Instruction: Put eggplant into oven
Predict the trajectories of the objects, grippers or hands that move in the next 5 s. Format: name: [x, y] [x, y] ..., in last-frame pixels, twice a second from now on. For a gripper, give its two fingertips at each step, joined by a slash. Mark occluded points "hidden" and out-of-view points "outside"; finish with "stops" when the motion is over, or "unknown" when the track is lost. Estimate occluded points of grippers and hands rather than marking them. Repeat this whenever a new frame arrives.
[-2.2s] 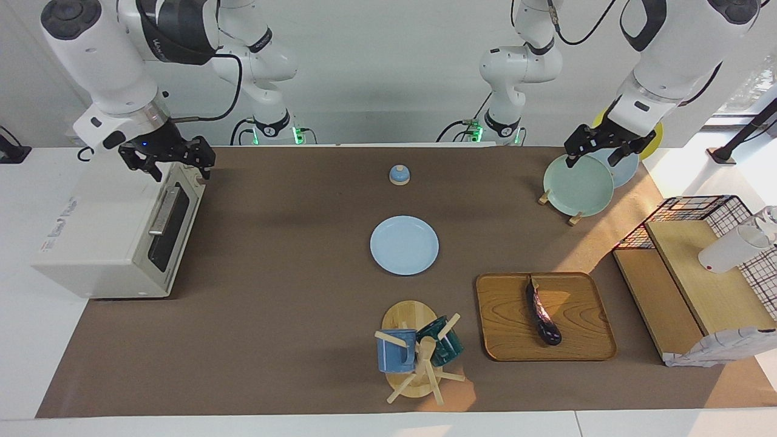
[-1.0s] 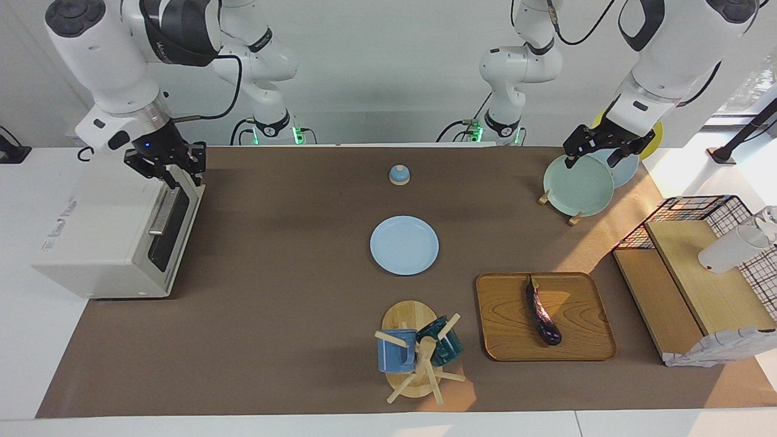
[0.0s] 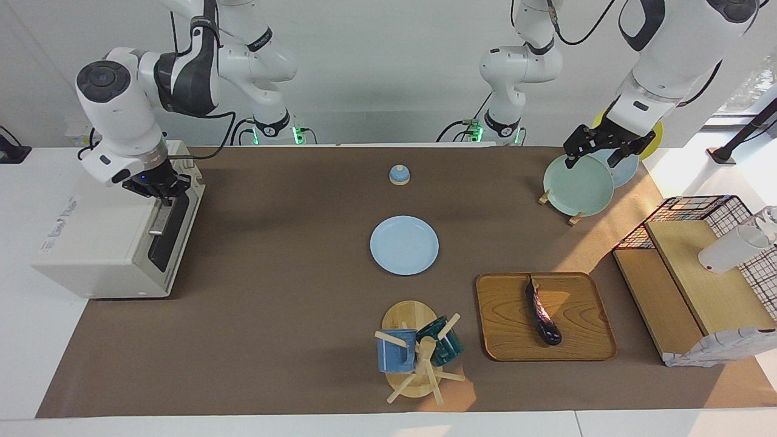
purple eggplant: [541, 314] [541, 314] [541, 314] [541, 314] [541, 314] [541, 314] [541, 314] [540, 316] [533, 303] [484, 275] [439, 255]
oven door with glass window: [170, 229] [170, 229] [181, 233] [197, 242] [206, 246] stops
robot's left gripper: [572, 164]/[611, 162] [574, 168]/[613, 165] [570, 192]/[610, 190] [552, 265]/[587, 262] [524, 299]/[558, 300] [524, 303]/[554, 305] [525, 303]/[551, 304] [531, 304]/[544, 305] [527, 295]/[536, 296] [475, 259]/[485, 259] [423, 245]/[433, 246]
robot's right gripper: [168, 203]/[168, 203] [170, 207]/[171, 207] [203, 216]/[203, 216] [239, 238]/[240, 238] [246, 248]/[247, 248] [258, 239]/[258, 239] [238, 199]/[244, 199] [215, 171]/[223, 171] [204, 173]/[224, 173] [192, 170]/[233, 170] [193, 170]/[235, 170]

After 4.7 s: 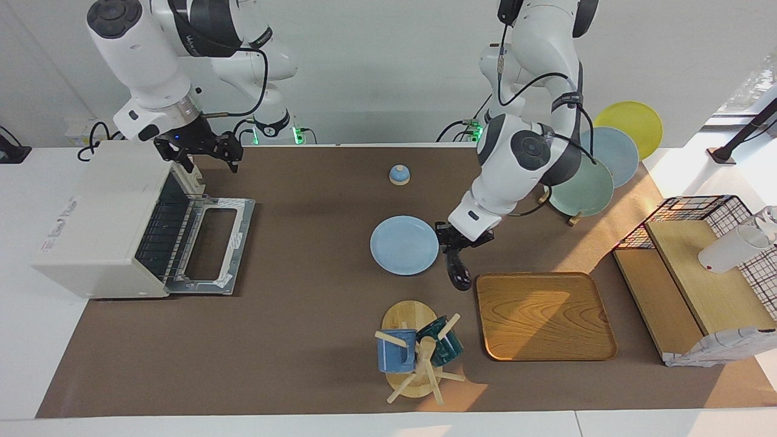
purple eggplant: [455, 262] [427, 250] [404, 242] [402, 242] [403, 242] [404, 244] [404, 244] [404, 244] [404, 244] [397, 245] [354, 240]
light blue plate: [404, 245] [404, 245] [404, 245] [404, 245] [404, 245] [404, 245] [404, 245] [404, 245] [404, 245] [396, 246] [357, 242]
robot's left gripper: [451, 252]/[461, 252] [408, 238]/[418, 239] [399, 236]/[408, 237] [403, 240]/[425, 241] [482, 239]/[518, 238] [548, 204]/[586, 203] [552, 173]/[589, 171] [552, 175]/[590, 174] [557, 171]/[596, 169] stops
robot's right gripper: [192, 170]/[233, 170] [194, 170]/[235, 170] [196, 170]/[237, 169] [198, 172]/[240, 170] [275, 183]/[316, 180] [381, 228]/[418, 226] [424, 242]/[459, 240] [429, 246]/[447, 245] [427, 248]/[440, 247] [426, 245]/[429, 245] [391, 234]/[392, 234]

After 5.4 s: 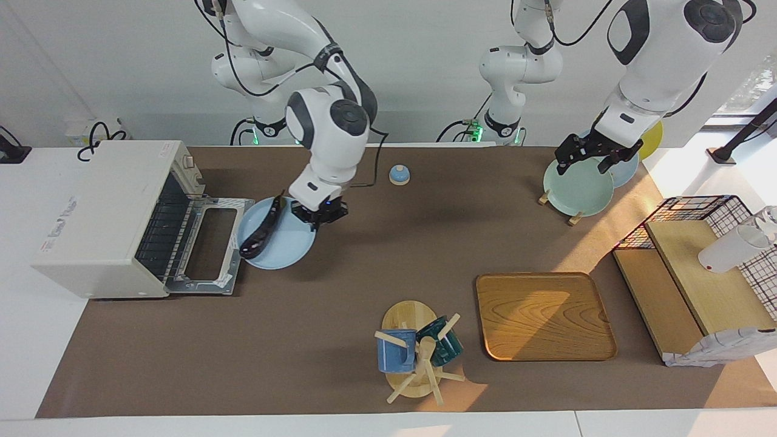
purple eggplant: [263, 228] [199, 220] [165, 223] [156, 227] [156, 227] [159, 227] [159, 227] [159, 227] [157, 226] hidden hidden
light blue plate: [276, 233] [214, 223] [181, 225] [171, 228] [171, 229] [174, 229] [174, 229] [174, 229] [171, 229] [156, 226] [147, 225]
oven door with glass window: [211, 246] [211, 246] [211, 246] [211, 246] [211, 246] [211, 246] [211, 246] [211, 246] [208, 246] [189, 238] [173, 231]
robot's right gripper: [315, 230]/[316, 230] [247, 213]/[248, 213] [207, 222]/[208, 222] [201, 226]/[202, 225] [197, 224]/[213, 223] [255, 236]/[255, 236] [258, 242]/[258, 242] [254, 242]/[254, 242] [248, 241]/[248, 241] [217, 227]/[217, 227] [167, 210]/[168, 210]

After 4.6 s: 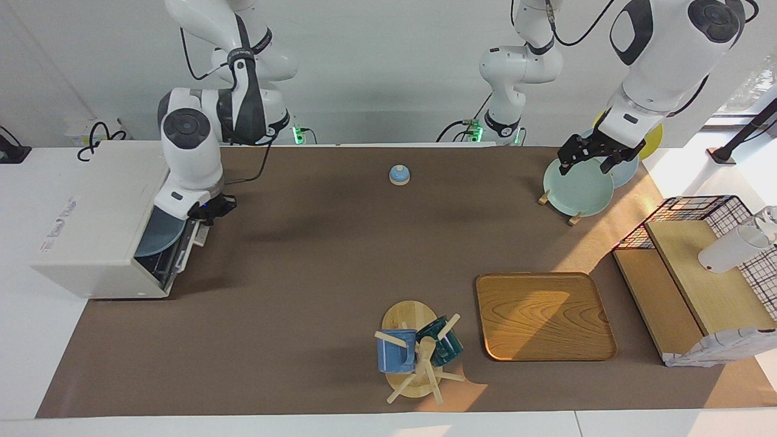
robot's right gripper: [208, 223]/[208, 223] [170, 208]/[171, 208] [160, 189]/[193, 183] [162, 182]/[205, 177] [170, 179]/[213, 175] [159, 177]/[202, 175] stops

